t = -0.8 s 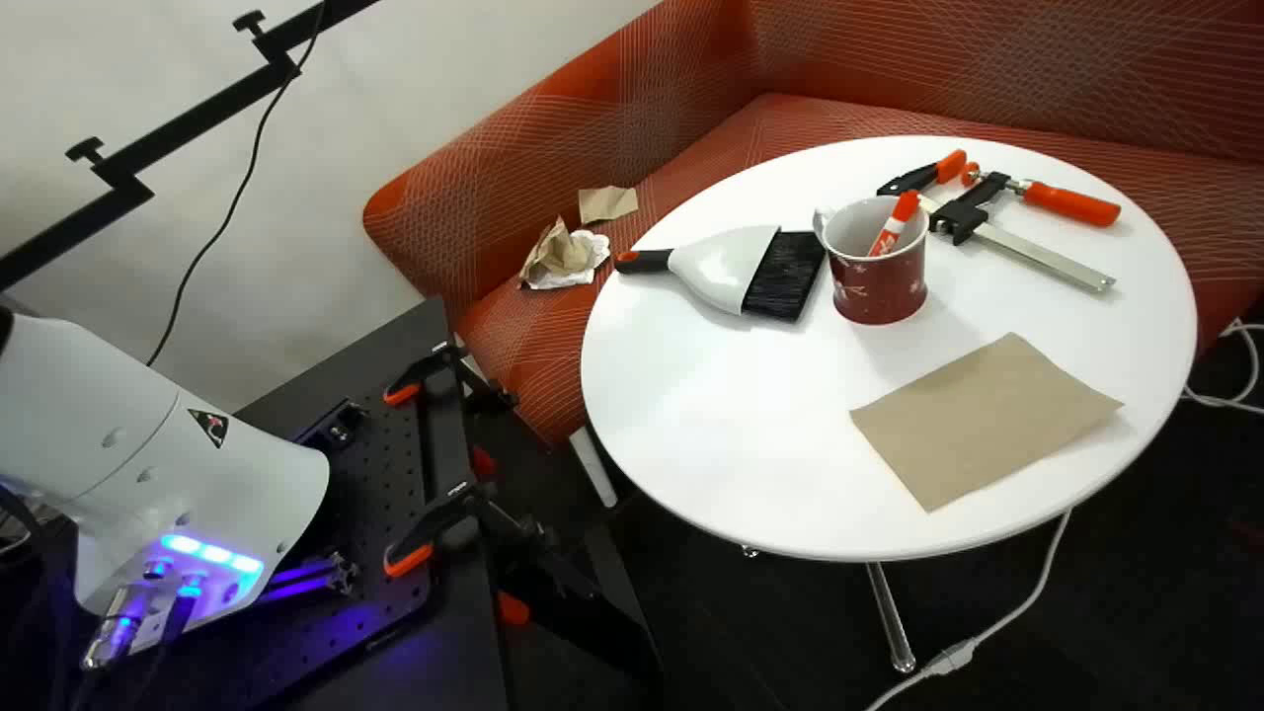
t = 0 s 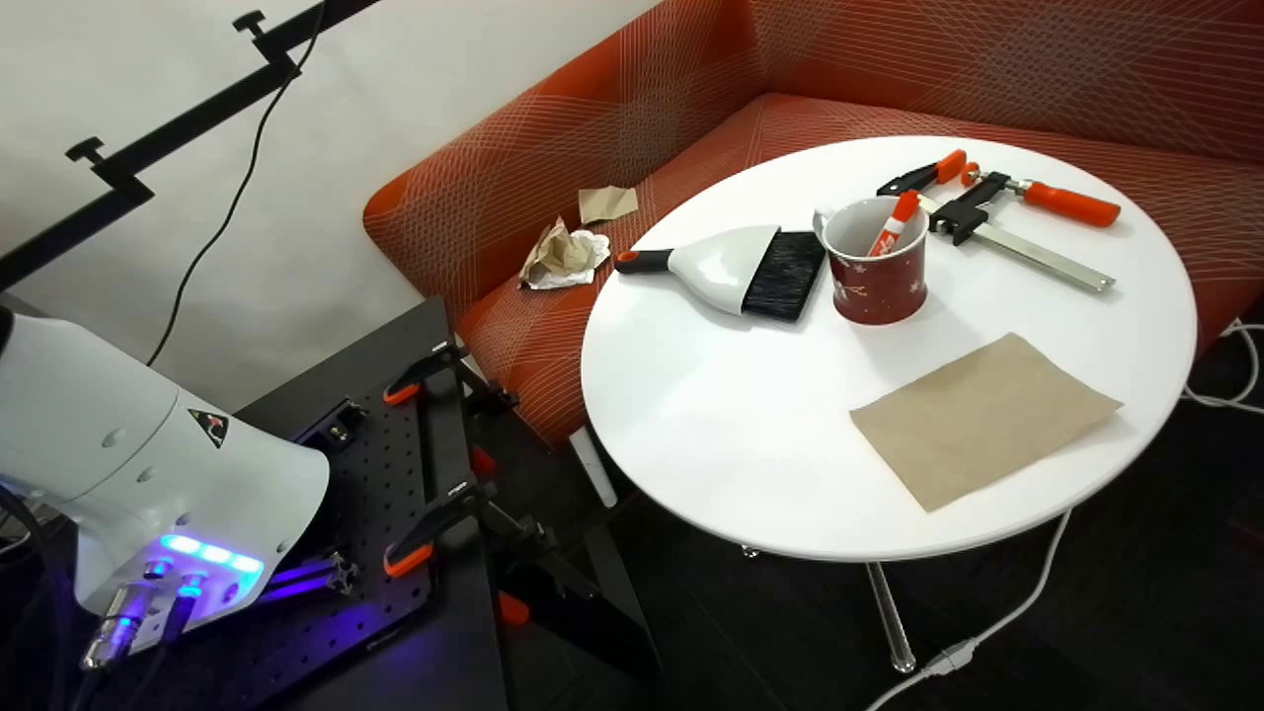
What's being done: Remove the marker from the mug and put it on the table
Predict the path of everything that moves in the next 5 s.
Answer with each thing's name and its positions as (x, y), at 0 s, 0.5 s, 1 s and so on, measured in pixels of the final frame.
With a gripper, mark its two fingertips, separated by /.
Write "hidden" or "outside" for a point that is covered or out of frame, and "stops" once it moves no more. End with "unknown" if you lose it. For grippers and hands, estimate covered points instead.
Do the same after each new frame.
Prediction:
gripper: outside outside (638, 47)/(595, 26) (710, 142)/(664, 112) (716, 137)/(669, 110) (778, 168)/(726, 137) (837, 198)/(782, 163) (875, 209)/(829, 184) (899, 222)/(863, 203) (902, 233)/(875, 219) (903, 244)/(875, 228)

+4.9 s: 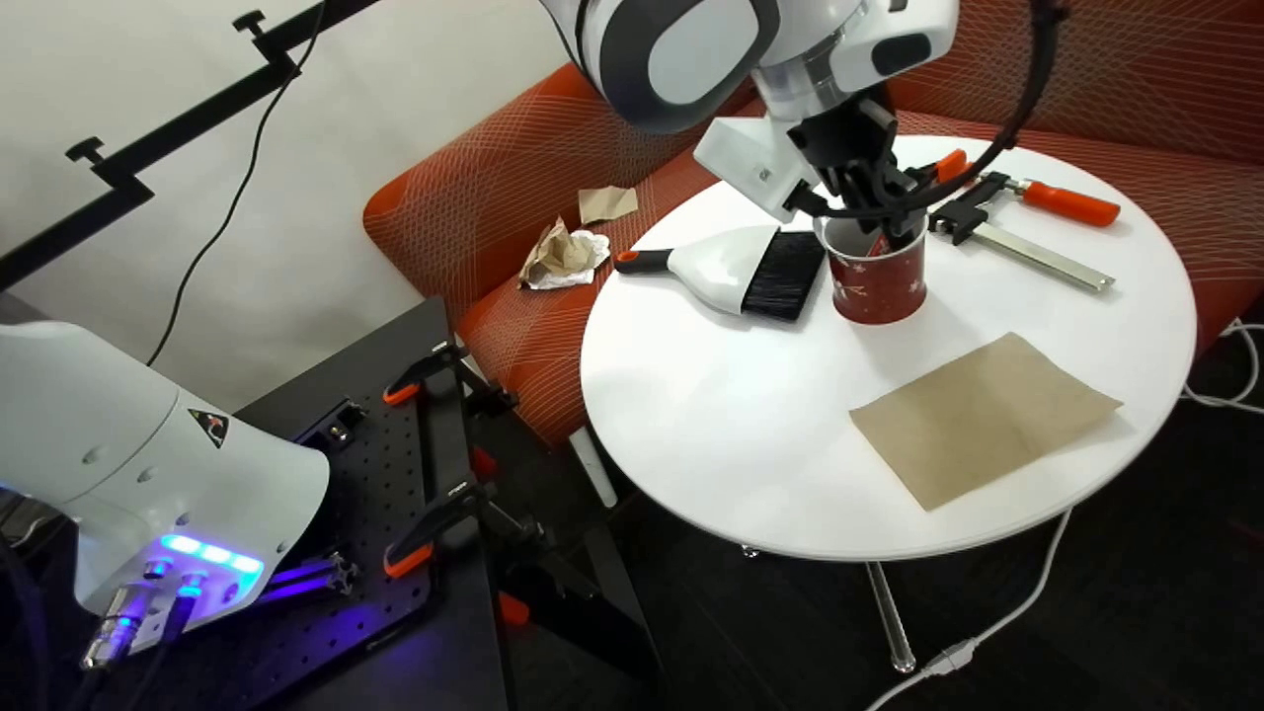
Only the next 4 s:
red and white marker: (881, 243) (881, 245) (888, 208) (851, 167) (807, 172) (766, 278) (741, 352) (749, 378) (757, 403)
gripper: (903, 243)/(874, 227) (899, 242)/(887, 235) (907, 204)/(893, 198) (874, 107)/(860, 105) (822, 162)/(810, 157) (775, 287)/(767, 276) (751, 364)/(745, 352) (744, 398)/(740, 384) (754, 395)/(751, 371)

